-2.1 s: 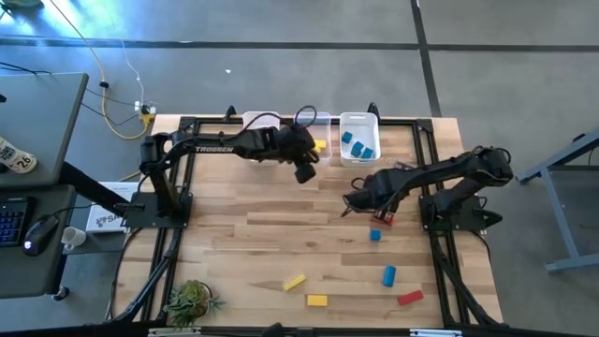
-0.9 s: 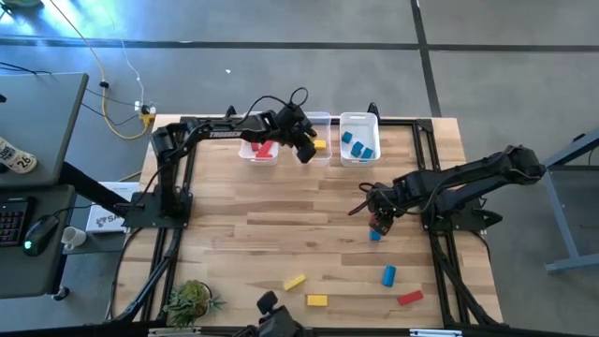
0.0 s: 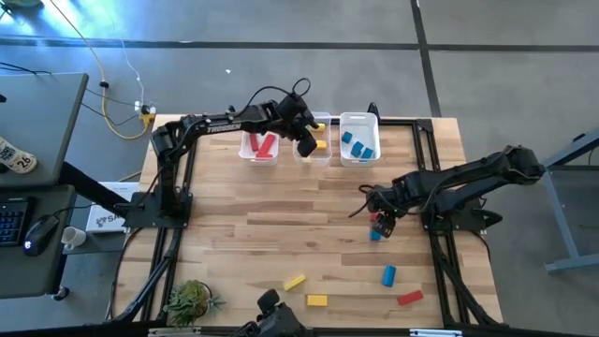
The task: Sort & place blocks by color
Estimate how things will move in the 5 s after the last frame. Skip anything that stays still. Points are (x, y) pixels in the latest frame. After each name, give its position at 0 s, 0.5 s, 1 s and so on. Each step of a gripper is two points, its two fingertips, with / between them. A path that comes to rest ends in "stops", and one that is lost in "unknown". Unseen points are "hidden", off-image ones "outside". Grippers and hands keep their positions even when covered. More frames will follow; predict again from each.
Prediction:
red block: (381, 218) hidden hidden hidden hidden hidden hidden hidden hidden hidden (320, 152)
robot's left gripper: (308, 133)/(314, 142) (304, 140)/(308, 150) (292, 121)/(298, 131) (281, 113)/(287, 123) (282, 123)/(289, 130) (285, 127)/(292, 133) (303, 144)/(310, 150) (316, 156)/(322, 161) (317, 154)/(323, 159) (317, 152)/(322, 157) (317, 153)/(318, 155)
robot's right gripper: (381, 223)/(387, 212) (384, 227)/(388, 215) (386, 231)/(389, 221) (387, 225)/(389, 221) (381, 219)/(382, 215) (351, 200)/(352, 195) (344, 179)/(345, 174) (339, 168)/(339, 164) (330, 160)/(331, 156) stops

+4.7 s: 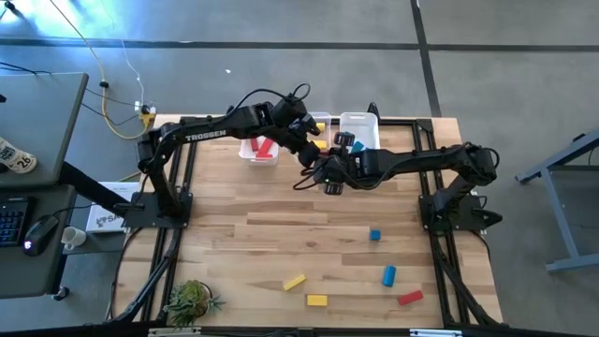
red block: hidden (320, 152) hidden hidden hidden hidden hidden (251, 154) hidden hidden hidden
robot's left gripper: (317, 153)/(321, 156) (313, 154)/(314, 155) (280, 143)/(281, 145) (259, 134)/(260, 135) (257, 132)/(259, 134) (258, 135)/(260, 138) (258, 144)/(261, 147) (250, 144)/(255, 150) (251, 138)/(257, 145) (255, 146)/(261, 153) (257, 150)/(262, 157)
robot's right gripper: (327, 158)/(328, 154) (326, 162)/(329, 152) (327, 170)/(330, 158) (325, 178)/(329, 166) (324, 207)/(325, 195) (325, 225)/(327, 212) (327, 232)/(328, 219) (322, 243)/(322, 229) (316, 268)/(315, 254) (315, 297)/(313, 283) (316, 304)/(315, 290)

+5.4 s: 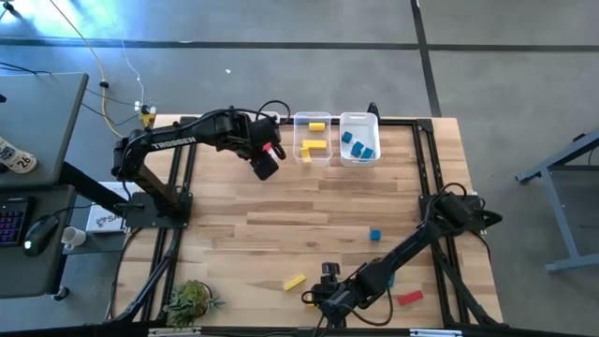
yellow rectangular block: (317, 301) (317, 301) (317, 300) (316, 299) hidden hidden (315, 145) (315, 145) (316, 147) (318, 155) (318, 156)
robot's left gripper: (257, 150)/(262, 157) (257, 150)/(263, 157) (257, 149)/(263, 157) (257, 151)/(263, 158) (259, 155)/(263, 163) (258, 157)/(262, 166) (262, 174)/(264, 184) (262, 184)/(264, 195) stops
robot's right gripper: (318, 307)/(317, 293) (319, 307)/(318, 293) (320, 300)/(320, 293) (317, 289)/(317, 282) (310, 237)/(311, 231) (318, 175)/(321, 169) (323, 148)/(325, 142) (322, 145)/(323, 140) (321, 149)/(324, 139) (330, 160)/(333, 149) (343, 178)/(345, 166)

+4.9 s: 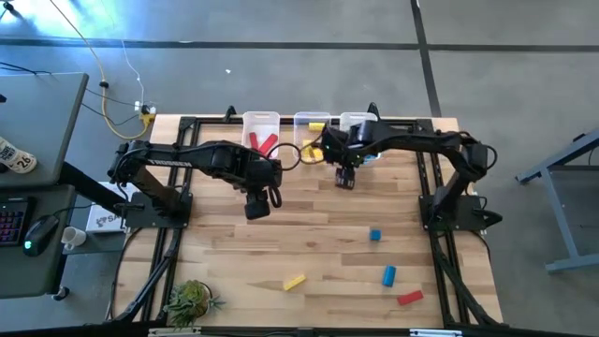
robot's right gripper: (340, 174)/(343, 162) (350, 208)/(351, 195) (356, 221)/(356, 207) (372, 235)/(371, 222) (375, 242)/(374, 229) (373, 240)/(372, 233) (367, 228)/(366, 222) (348, 190)/(348, 184) (350, 151)/(352, 145) (359, 143)/(363, 136) (357, 142)/(363, 132)

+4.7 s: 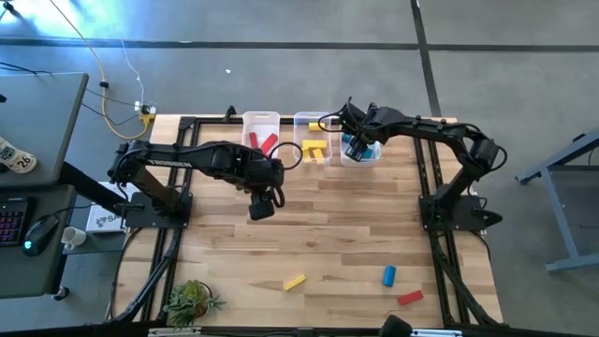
robot's left gripper: (268, 185)/(270, 195) (269, 200)/(272, 210) (275, 218)/(280, 228) (284, 241)/(289, 250) (285, 253)/(291, 261) (294, 268)/(299, 277) (294, 277)/(299, 286) (296, 279)/(300, 287) (300, 273)/(300, 274) (308, 231)/(308, 233) (314, 167)/(315, 169)
robot's right gripper: (358, 142)/(364, 133) (357, 142)/(363, 132) (355, 145)/(362, 135) (356, 145)/(363, 135) (356, 145)/(363, 135) (356, 145)/(363, 135) (356, 145)/(363, 136) (354, 147)/(361, 138) (357, 153)/(362, 142) (360, 170)/(365, 158) (366, 188)/(370, 175)

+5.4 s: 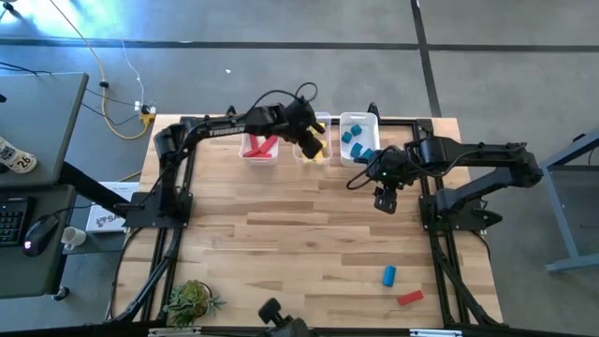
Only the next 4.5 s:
long yellow block: (315, 129) (316, 128) (320, 138) stops
robot's left gripper: (311, 140)/(312, 141) (312, 134)/(315, 136) (311, 134)/(316, 139) (315, 156)/(318, 163) (314, 168)/(317, 176) stops
robot's right gripper: (374, 194)/(377, 181) (376, 199)/(379, 186) (378, 207)/(381, 194) (391, 236)/(390, 222) (399, 269)/(395, 254) (409, 296)/(403, 282) (415, 308)/(409, 293) (412, 307)/(406, 293) (411, 306)/(409, 301) (401, 301)/(400, 296)

